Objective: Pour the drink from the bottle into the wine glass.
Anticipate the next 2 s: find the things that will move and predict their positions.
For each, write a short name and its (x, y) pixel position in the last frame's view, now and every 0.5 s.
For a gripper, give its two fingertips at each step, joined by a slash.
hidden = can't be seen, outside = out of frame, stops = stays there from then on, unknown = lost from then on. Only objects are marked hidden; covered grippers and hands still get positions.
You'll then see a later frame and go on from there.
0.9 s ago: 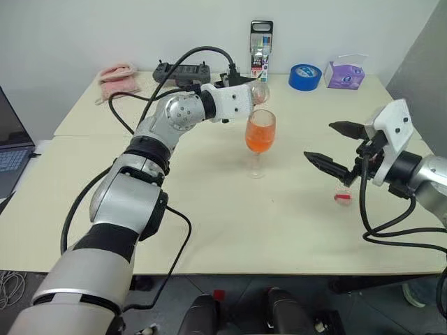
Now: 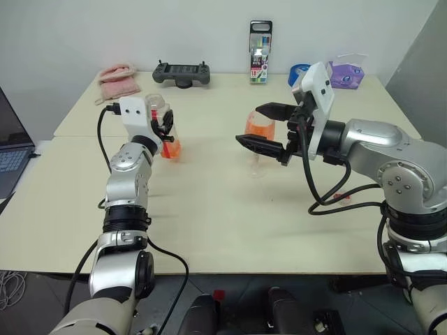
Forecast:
clear bottle of orange drink: (163, 128) (166, 138) stops
left gripper: (148, 112)/(171, 110) (149, 122)/(173, 120) (142, 131)/(177, 130) (142, 135)/(182, 135) (125, 131)/(168, 131)
right gripper: (235, 137)/(255, 109) (237, 135)/(257, 107) (239, 131)/(258, 102) (244, 126)/(263, 98) (249, 128)/(267, 101)

